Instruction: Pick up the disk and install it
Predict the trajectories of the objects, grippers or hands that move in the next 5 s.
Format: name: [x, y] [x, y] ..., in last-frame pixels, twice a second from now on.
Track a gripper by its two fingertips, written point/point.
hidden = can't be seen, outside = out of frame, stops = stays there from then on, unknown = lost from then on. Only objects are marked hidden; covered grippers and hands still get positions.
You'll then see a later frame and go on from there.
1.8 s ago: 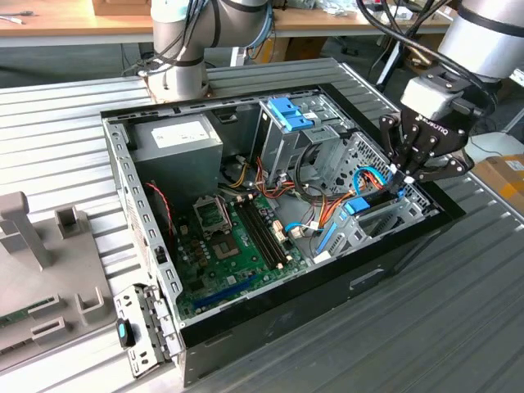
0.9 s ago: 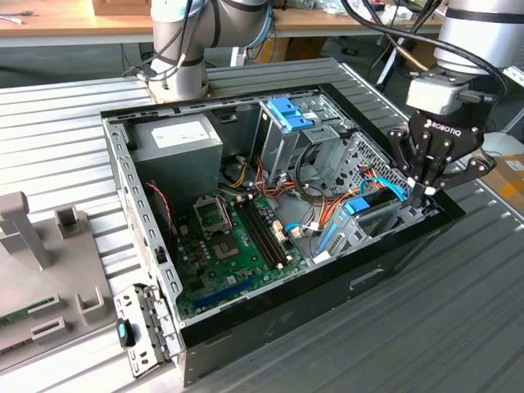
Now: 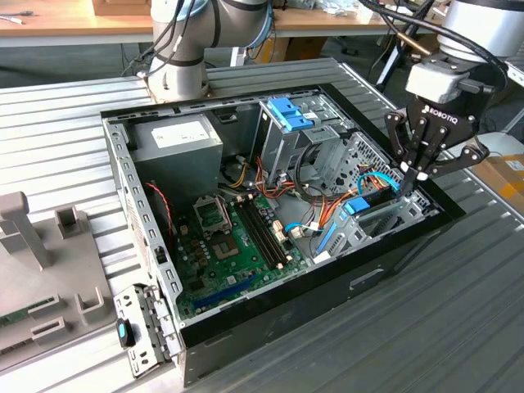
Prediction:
gripper: [411, 187]/[411, 187] [409, 184]/[409, 185] [404, 181]/[405, 181] [392, 174]/[392, 174] [392, 173]/[392, 174] [387, 170]/[396, 175] [388, 168]/[397, 173] [390, 169]/[399, 174] [393, 175]/[402, 180] [395, 178]/[405, 183] [390, 173]/[399, 177]

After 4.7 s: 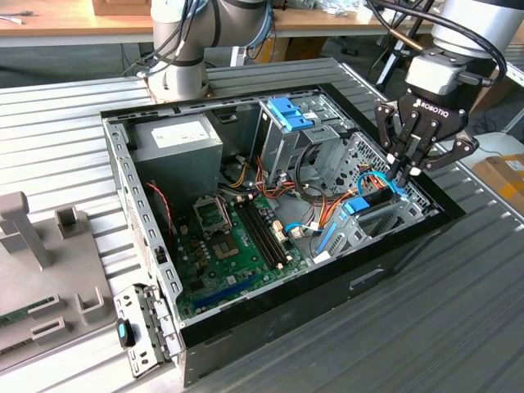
gripper: [394, 177]/[404, 182] [390, 172]/[399, 176] [394, 175]/[404, 179] [390, 173]/[400, 177] [391, 174]/[400, 178] [395, 177]/[405, 181] [397, 179]/[407, 183] [399, 182]/[409, 186] [399, 182]/[409, 186] [403, 183]/[404, 184] [388, 173]/[388, 173]

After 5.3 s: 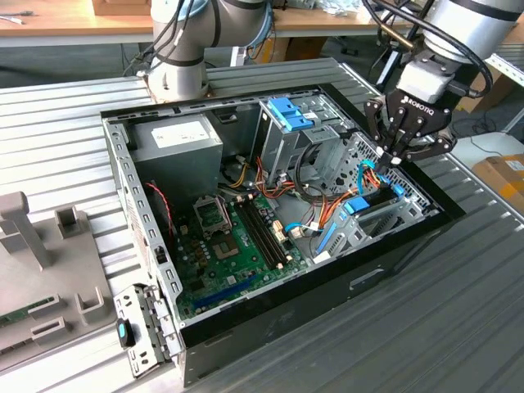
gripper: [381, 167]/[381, 167] [378, 164]/[378, 164] [374, 159]/[374, 160] [370, 155]/[370, 155] [370, 155]/[370, 155] [368, 153]/[372, 157] [366, 151]/[370, 154] [363, 148]/[368, 152] [358, 143]/[373, 156] [355, 139]/[372, 153] [355, 134]/[372, 148]

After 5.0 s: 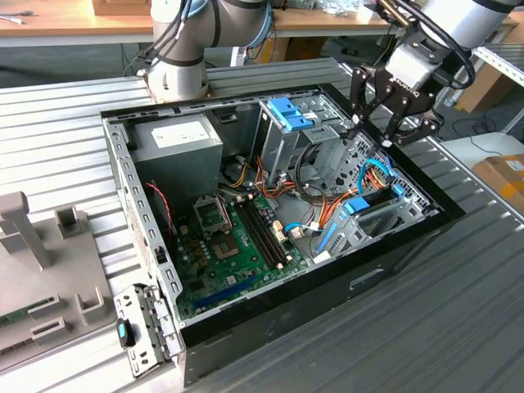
gripper: [355, 134]/[372, 148] [354, 124]/[371, 137] [356, 124]/[373, 138] [361, 123]/[379, 137] [368, 123]/[385, 137] [372, 124]/[390, 138] [379, 127]/[396, 141] [389, 136]/[407, 149] [402, 150]/[423, 162] [414, 163]/[437, 174] [409, 169]/[432, 180]

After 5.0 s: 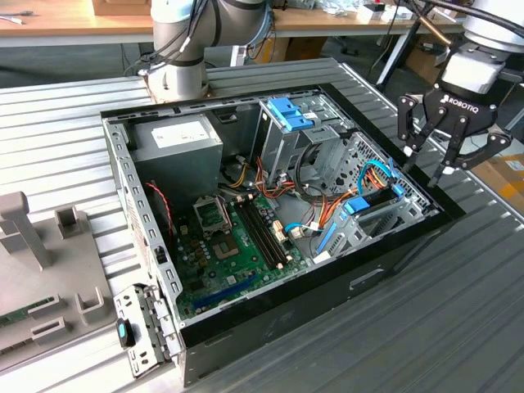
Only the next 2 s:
gripper: [409, 169]/[432, 180] [406, 171]/[429, 183] [395, 165]/[417, 178] stops

